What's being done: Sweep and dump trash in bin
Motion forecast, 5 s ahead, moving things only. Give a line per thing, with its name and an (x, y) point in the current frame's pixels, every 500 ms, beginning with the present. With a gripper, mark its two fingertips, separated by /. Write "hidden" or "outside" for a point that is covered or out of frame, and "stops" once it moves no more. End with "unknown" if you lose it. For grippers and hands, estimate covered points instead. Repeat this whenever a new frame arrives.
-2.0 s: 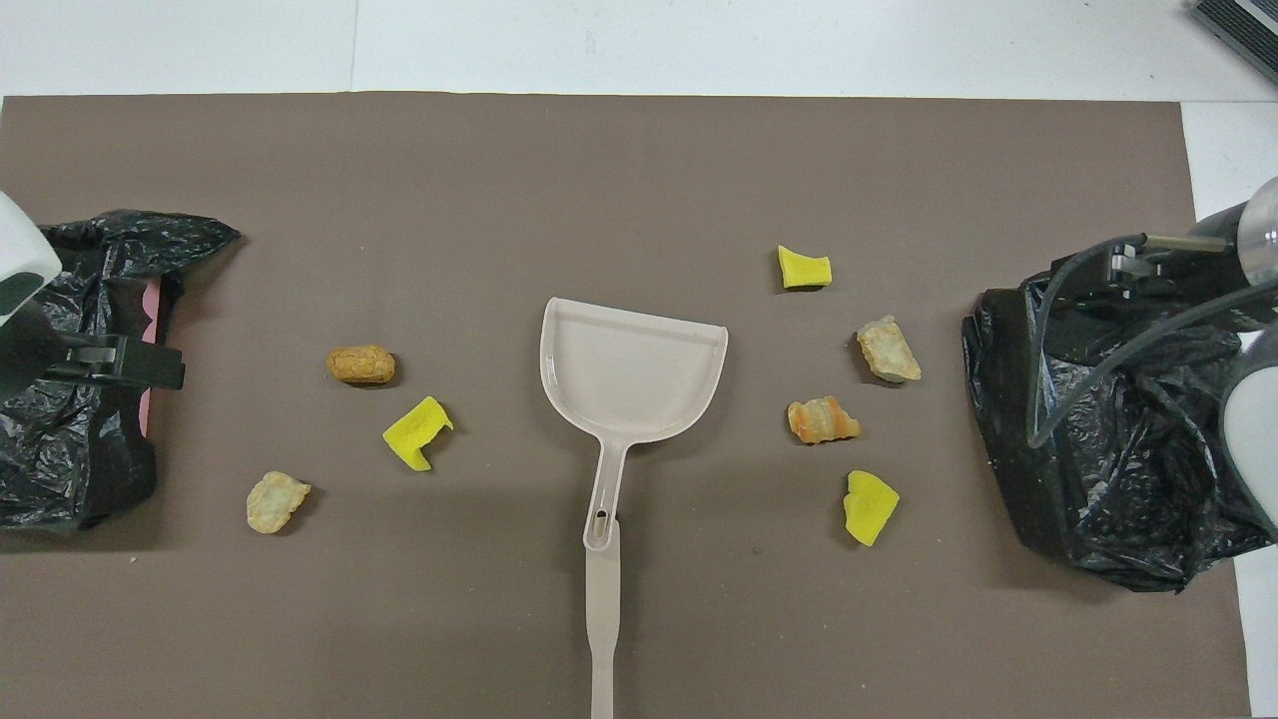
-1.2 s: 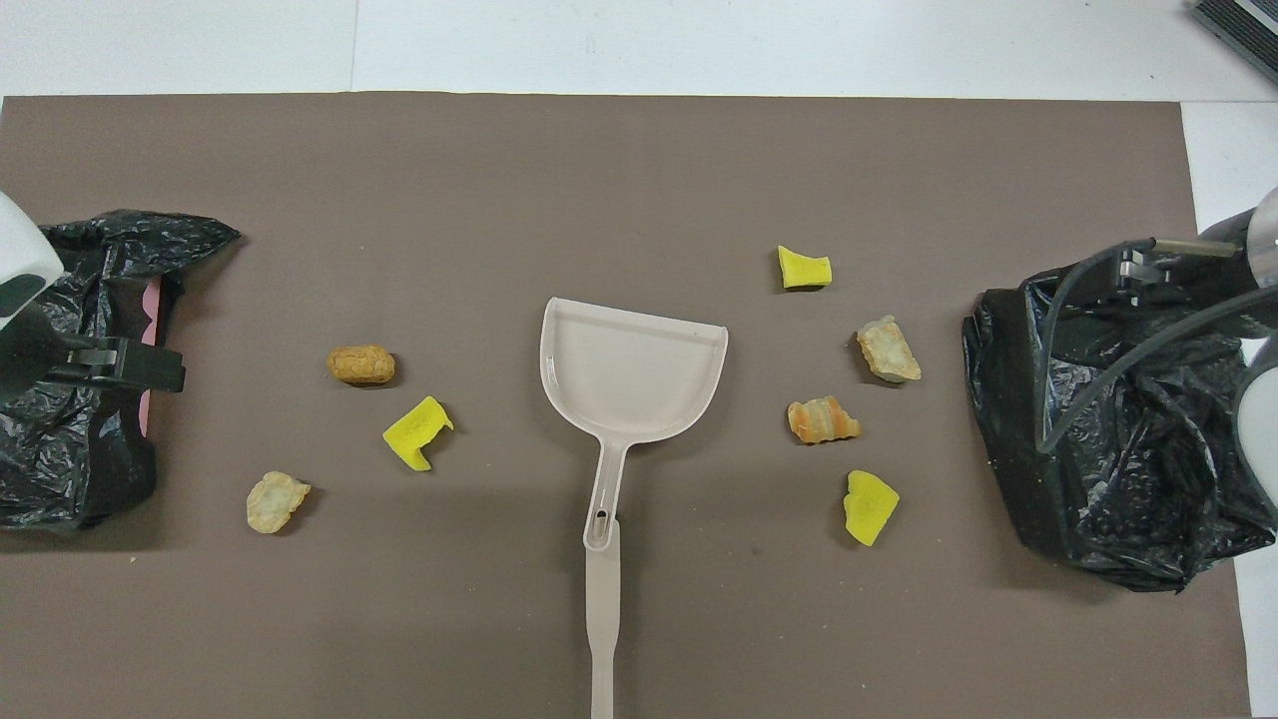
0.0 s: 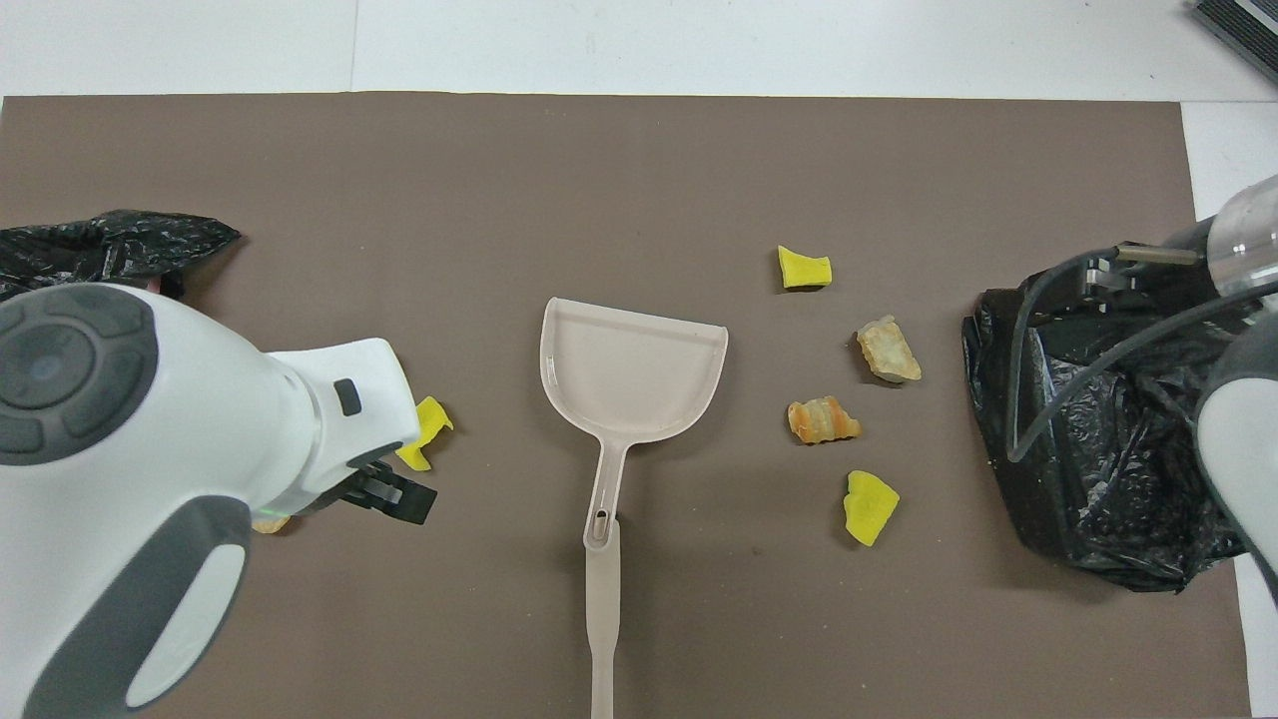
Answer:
beige dustpan: (629, 387) (629, 387) (629, 387) (629, 387) (629, 387) (629, 387) (626, 383) (620, 358) (625, 349) (652, 367) (645, 383)
beige hand brush: (603, 623) (603, 623) (603, 623) (603, 623) (603, 623) (603, 623) (601, 626) (589, 630) (567, 628) (440, 538) (390, 512)
robot's left gripper: (407, 495)/(313, 455) (499, 576)/(412, 538) (574, 645)/(495, 611) (617, 682)/(543, 652) (626, 692)/(553, 665) (627, 695)/(560, 674) (621, 698)/(573, 683) (600, 698)/(579, 692) (535, 669)/(512, 668) (454, 585)/(430, 590) (335, 532)/(311, 537)
robot's right gripper: (1140, 328)/(1030, 314) (933, 346)/(833, 329) (776, 385)/(691, 365) (681, 440)/(601, 427) (644, 461)/(577, 452) (639, 482)/(583, 475) (616, 483)/(592, 479) (639, 441)/(614, 443) (734, 411)/(714, 426) (755, 390)/(746, 413) (744, 400)/(740, 425)

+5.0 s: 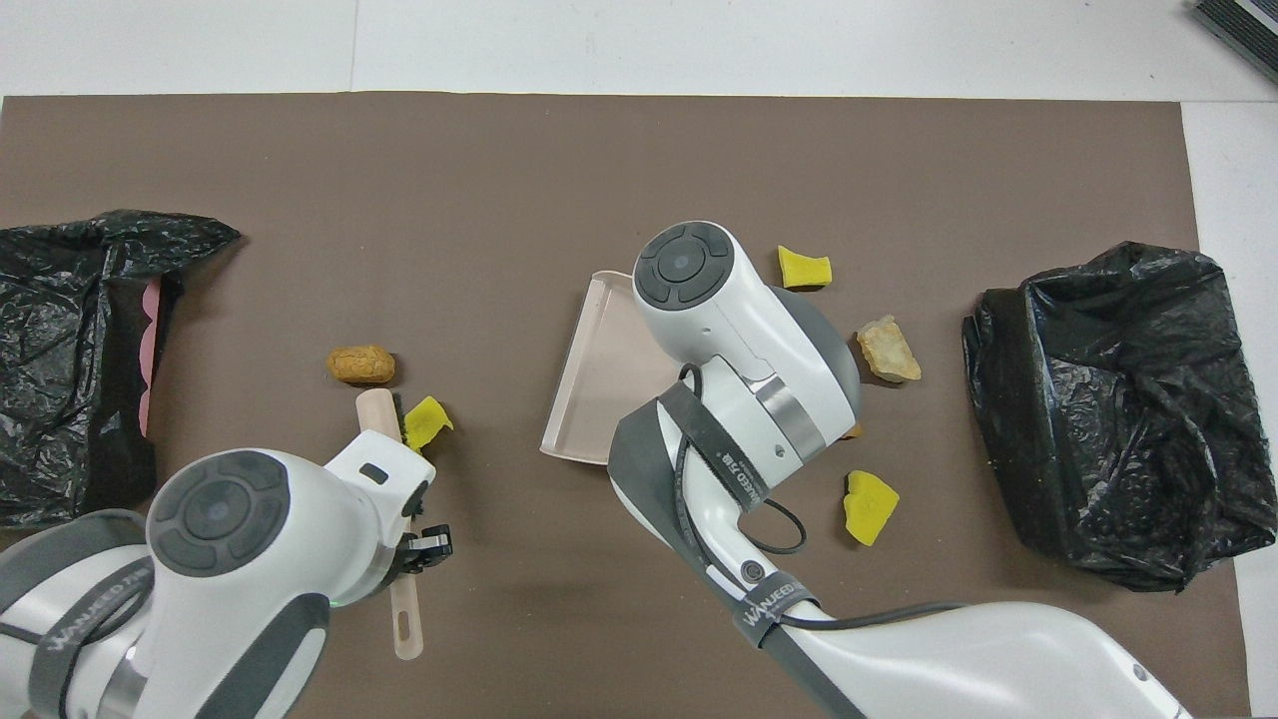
beige dustpan: (645, 383) (644, 413) (633, 427) stops
beige hand brush: (389, 511) (257, 482) (224, 523) (285, 496) (377, 456) (345, 424) (369, 429) (520, 480) (517, 479) (485, 470) (387, 505)
brown oval bread nugget: (361, 365) (361, 365) (361, 365) (377, 361) (407, 352) (405, 352) (405, 352) (557, 357) hidden hidden hidden
notched yellow sponge piece: (417, 431) (417, 431) (417, 431) (426, 426) (443, 416) (475, 401) (475, 401) (589, 453) (585, 466) stops
pale bread chunk: hidden (275, 501) (272, 501) (323, 488) (411, 456) (419, 451) (421, 451) hidden hidden hidden (429, 479)
robot's left gripper: (333, 531)/(308, 536) (237, 545)/(213, 552) (216, 580)/(192, 588) (309, 528)/(288, 534) (400, 500)/(379, 506) (362, 472)/(339, 477) (430, 484)/(408, 486) (528, 531)/(507, 528) (517, 526)/(496, 523) (437, 515)/(416, 514) (392, 550)/(372, 553)
robot's right gripper: (744, 400)/(740, 425) (729, 408)/(729, 433) (722, 417)/(723, 442) stops

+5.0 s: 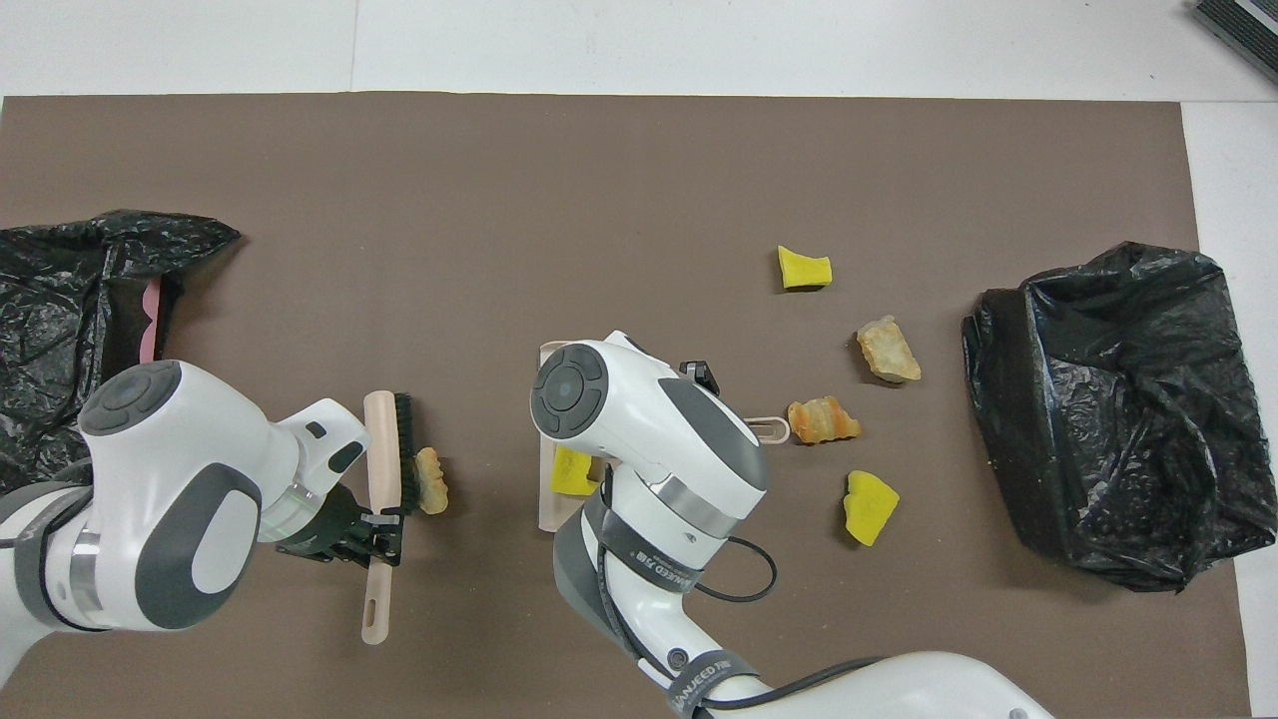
beige dustpan: (627, 433) (627, 433) (627, 433) (627, 433) (630, 428) (642, 411) (684, 368) (738, 366) (924, 377) (1093, 411) (1207, 423)
beige hand brush: (385, 505) (453, 504) (536, 508) (511, 486) (477, 475) (448, 488) (513, 539) (557, 569) (571, 581) stops
brown oval bread nugget: hidden hidden hidden hidden hidden hidden (709, 352) (764, 346) (960, 357) (1119, 393) (1240, 402)
notched yellow sponge piece: (575, 467) (576, 467) (590, 465) (605, 455) (610, 448) (628, 422) (678, 374) (732, 372) (924, 387) (1088, 423) (1208, 433)
pale bread chunk: (429, 479) (471, 483) (557, 479) (575, 475) (579, 469) (592, 449) (639, 410) (696, 409) (888, 425) (1054, 461) (1169, 471)
robot's left gripper: (393, 551)/(372, 554) (469, 552)/(448, 554) (567, 555)/(548, 559) (531, 526)/(516, 536) (490, 512)/(474, 520) (455, 540)/(436, 542) (527, 593)/(506, 592) (586, 634)/(564, 633) (584, 629)/(549, 630) (590, 581)/(512, 588) (567, 494)/(489, 507)
robot's right gripper: (720, 418)/(720, 442) (720, 418)/(720, 442) (720, 417)/(721, 442) (720, 417)/(721, 442) (720, 417)/(721, 442) (741, 400)/(740, 424) (803, 362)/(802, 387) (918, 353)/(919, 380) (1065, 376)/(1066, 406) (1238, 419)/(1241, 449) outside

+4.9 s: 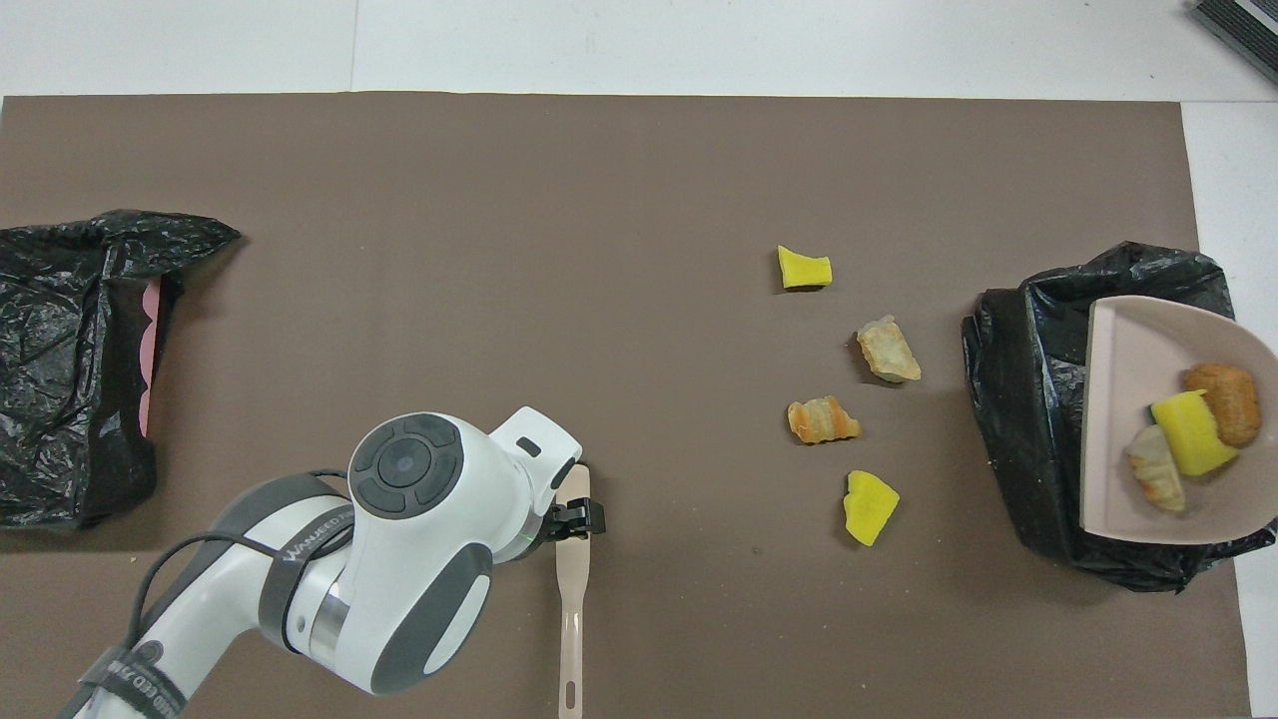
beige dustpan: (1194, 421) (1234, 428) (1232, 438) (1223, 441) (1215, 437) (1244, 431) (1219, 386) (1096, 296) (891, 221) (739, 266) (638, 301)
brown oval bread nugget: (1226, 403) (1269, 401) (1254, 417) (1192, 424) (1092, 417) stops
notched yellow sponge piece: (1192, 431) (1241, 437) (1223, 452) (1174, 461) (1107, 460) (1123, 452) (1140, 439) stops
pale bread chunk: (1154, 469) (1201, 475) (1181, 491) (1143, 501) (1101, 503) (1110, 502) stops
robot's left gripper: (580, 526)/(502, 538) (495, 431)/(416, 442) (362, 376)/(279, 377) (217, 349)/(128, 346) (179, 342)/(88, 349) (166, 341)/(67, 346) (168, 360)/(70, 365) (138, 395)/(33, 398) stops
robot's right gripper: outside outside outside outside outside outside outside (1226, 378)/(1202, 401) (942, 345)/(914, 352) (728, 363)/(701, 362) (632, 399)/(607, 395)

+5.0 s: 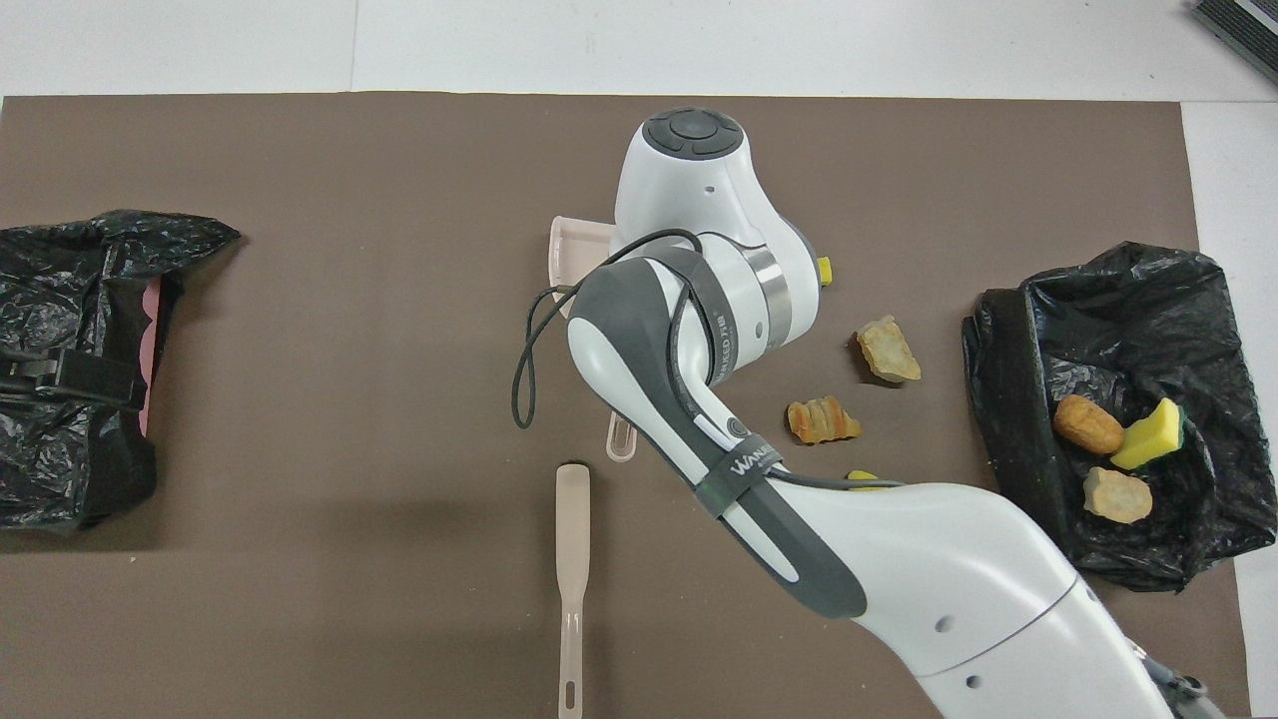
beige dustpan: (637, 302) (583, 329) (577, 326) stops
beige hand brush: (573, 579) (573, 579) (573, 579) (573, 579) (573, 579) (573, 579) (573, 579) (573, 579) (571, 581) (588, 587) (653, 592)
robot's left gripper: (132, 396)/(27, 399) (132, 396)/(27, 399) (132, 396)/(27, 399) (132, 396)/(27, 399) (132, 396)/(27, 399) (132, 396)/(27, 399) (197, 382)/(92, 379) (384, 333)/(291, 333) (538, 356)/(460, 352) (586, 409)/(512, 401) (581, 428)/(526, 424)
robot's right gripper: (631, 399)/(606, 396) (586, 421)/(561, 419) (581, 414)/(556, 412) (585, 411)/(552, 409) (581, 403)/(532, 401) (566, 535)/(512, 540) (596, 644)/(540, 650) (601, 689)/(551, 695) (587, 692)/(561, 694) (587, 696)/(564, 697) outside

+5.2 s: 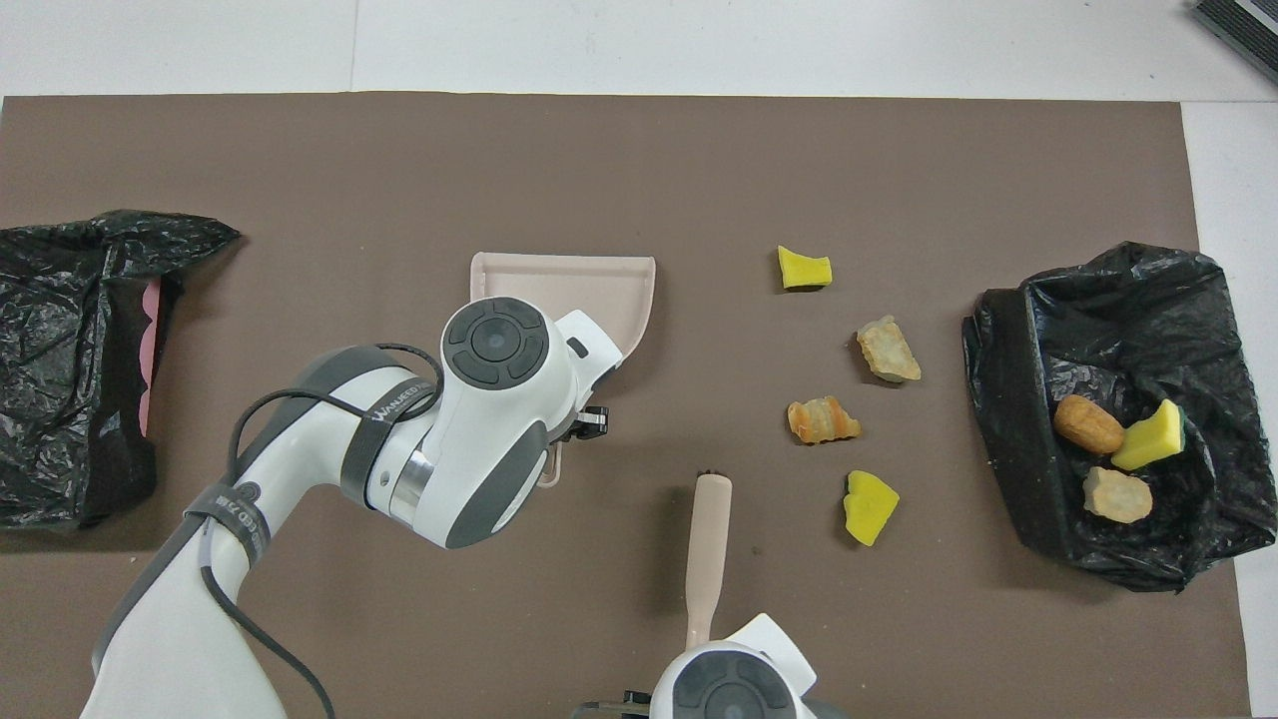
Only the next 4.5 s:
beige dustpan: (561, 332) (566, 336) (578, 340) (595, 367) (621, 410) (656, 452) (650, 432) (647, 420) (647, 414) (643, 403)
beige hand brush: (701, 593) (846, 542) (934, 528) (929, 547) (881, 554) (797, 498) (732, 516) (782, 482) (857, 429) (934, 393)
orange striped croissant piece: (821, 419) (821, 419) (821, 419) (821, 419) (814, 415) (766, 383) (678, 372) (670, 360) (663, 354) (650, 340)
yellow sponge wedge: (869, 507) (869, 507) (869, 507) (866, 507) (851, 497) (765, 441) (637, 439) (631, 430) (629, 426) (625, 417)
robot's left gripper: (564, 431)/(538, 429) (547, 436)/(522, 432) (504, 434)/(484, 418) (495, 440)/(484, 417) (528, 469)/(524, 443) (542, 476)/(537, 451) stops
robot's right gripper: (703, 717)/(678, 715) (852, 660)/(826, 653) (945, 646)/(918, 637) (905, 684)/(880, 675) (835, 629)/(812, 622) (754, 603)/(731, 600) (790, 622)/(768, 628) (847, 564)/(824, 569) (952, 511)/(927, 512) (982, 475)/(958, 478)

